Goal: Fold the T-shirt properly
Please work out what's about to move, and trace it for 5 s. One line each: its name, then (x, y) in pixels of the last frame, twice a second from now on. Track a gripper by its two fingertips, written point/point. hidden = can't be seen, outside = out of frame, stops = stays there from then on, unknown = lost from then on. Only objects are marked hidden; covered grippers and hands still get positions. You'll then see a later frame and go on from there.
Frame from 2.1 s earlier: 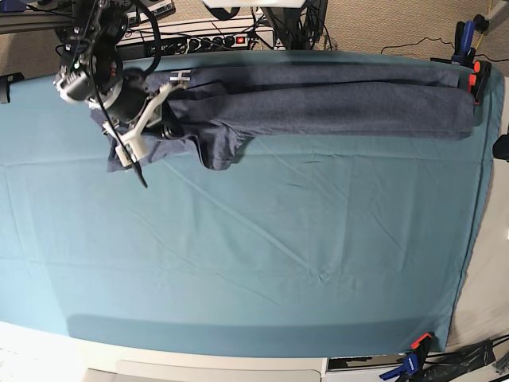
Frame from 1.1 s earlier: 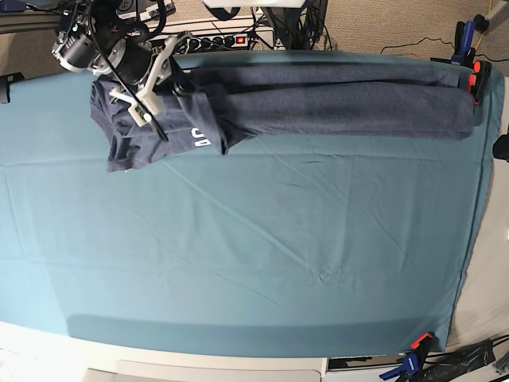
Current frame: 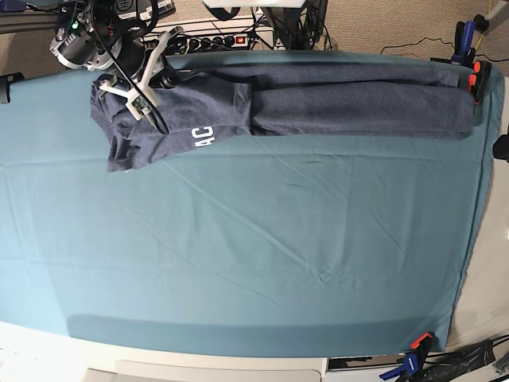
robot's left gripper: (507, 160)/(497, 156) (507, 160)/(497, 155) (494, 123)/(483, 120) (482, 110)/(469, 107) (463, 130)/(450, 129) (469, 127)/(461, 130) (470, 117)/(462, 120) (452, 117)/(445, 119) (448, 119)/(441, 120) (450, 115)/(443, 116) (446, 109)/(444, 109)
robot's right gripper: (173, 74)/(172, 75) (187, 75)/(172, 86) (189, 112)/(174, 124) stops

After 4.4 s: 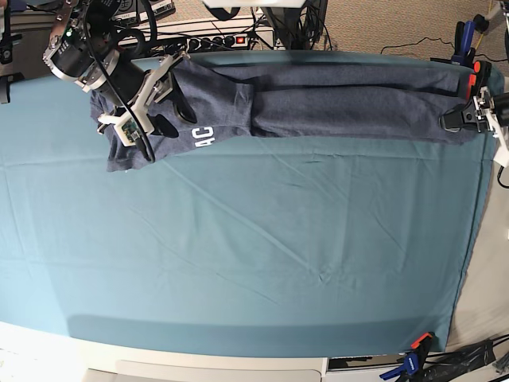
dark blue T-shirt: (262, 107) (262, 106) (256, 107) (248, 108) (239, 108) (230, 108) (225, 108) (221, 106) (218, 106) (212, 106) (210, 106)
robot's left gripper: (449, 117)/(442, 118) (448, 110)/(446, 110) (428, 115)/(426, 114) (409, 128)/(408, 126) (372, 104)/(370, 101) (362, 135)/(360, 133) (331, 136)/(329, 135) (291, 111)/(288, 109) (281, 112)/(279, 110) (246, 107)/(244, 105) (243, 117)/(241, 115)

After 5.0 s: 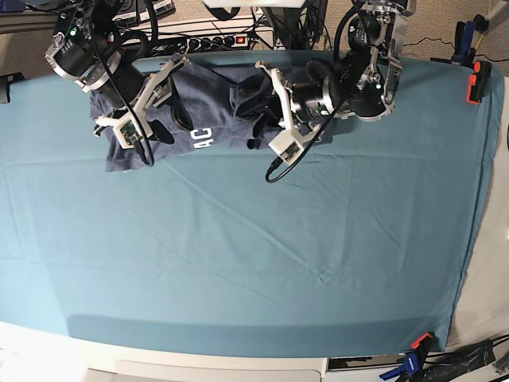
robot's left gripper: (243, 117)/(241, 115) (240, 112)/(237, 109) (241, 116)/(230, 99) (242, 128)/(230, 110) (243, 128)/(231, 110) (323, 180)/(305, 167) (367, 133)/(351, 124) (357, 124)/(342, 114) (337, 105)/(322, 95) (270, 94)/(262, 87) (256, 98)/(248, 90)
robot's right gripper: (188, 120)/(172, 131) (188, 120)/(172, 131) (188, 120)/(172, 131) (189, 129)/(173, 141) (189, 146)/(172, 158) (189, 146)/(172, 158) (187, 152)/(170, 165) (149, 170)/(130, 176) (65, 165)/(46, 164) (37, 140)/(22, 137) (46, 144)/(30, 142)

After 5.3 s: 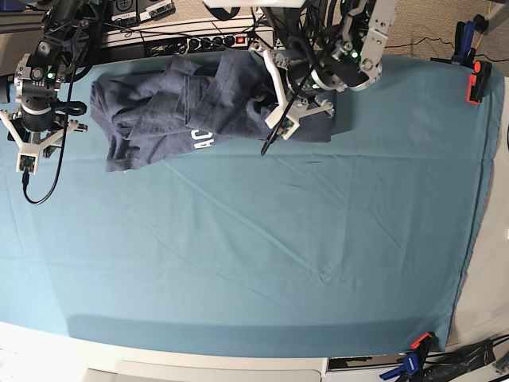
robot's left gripper: (261, 101)/(254, 95) (213, 94)/(207, 88) (212, 110)/(206, 103) (215, 109)/(202, 91) (224, 110)/(211, 92) (228, 115)/(215, 97) (228, 120)/(213, 100) (245, 136)/(228, 115) (260, 139)/(243, 117) stops
robot's right gripper: (48, 145)/(32, 143) (48, 145)/(32, 143) (82, 146)/(65, 146) (92, 153)/(70, 155) (48, 149)/(32, 145) (74, 157)/(65, 154) (100, 152)/(89, 151) (101, 145)/(87, 143) (121, 133)/(107, 133) (115, 130)/(99, 130) (130, 132)/(115, 130)

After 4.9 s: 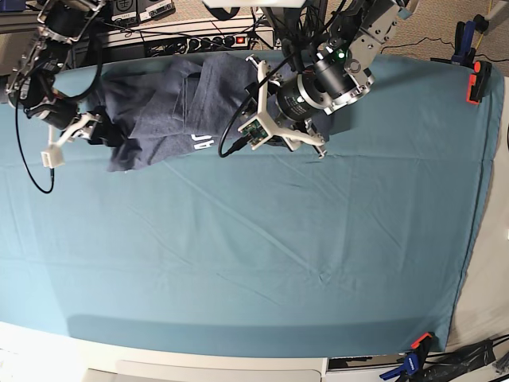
dark blue T-shirt: (208, 104) (208, 104) (208, 104) (209, 104) (210, 104) (215, 104) (227, 102) (239, 100) (252, 98) (263, 98) (270, 99)
robot's left gripper: (261, 138)/(245, 117) (261, 138)/(245, 117) (261, 138)/(245, 117) (301, 161)/(282, 142) (378, 184)/(355, 172) (429, 177)/(406, 169) (454, 168)/(432, 163) (444, 154)/(422, 148) (441, 148)/(419, 142) stops
robot's right gripper: (123, 131)/(108, 130) (136, 135)/(123, 134) (134, 134)/(124, 134) (130, 134)/(128, 134) (130, 142)/(129, 142) (134, 139)/(133, 140) (162, 126)/(161, 127) (229, 112)/(228, 114) (269, 102)/(268, 103) (292, 111)/(290, 114) (298, 129)/(296, 131)

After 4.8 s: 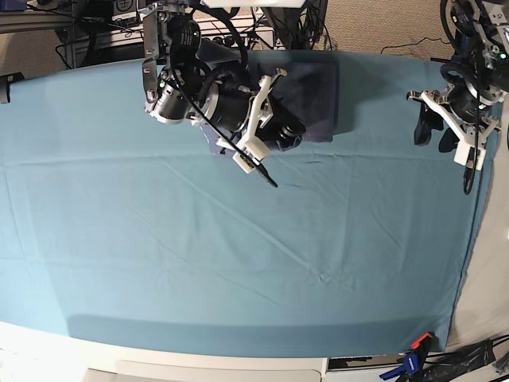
robot's left gripper: (440, 148)/(418, 141) (438, 148)/(417, 142) (438, 148)/(417, 142) (438, 148)/(417, 142) (437, 148)/(416, 142) (437, 148)/(416, 142) (437, 148)/(416, 141) (435, 149)/(414, 142) (435, 149)/(414, 142) (435, 149)/(414, 142) (428, 139)/(407, 132)
robot's right gripper: (299, 122)/(297, 124) (317, 135)/(315, 137) (326, 131)/(324, 133) (327, 137)/(322, 142) (340, 169)/(335, 175) (342, 169)/(337, 176) (253, 173)/(246, 180) (180, 115)/(180, 116) (194, 87)/(193, 87) (269, 70)/(268, 70) (237, 132)/(236, 132)

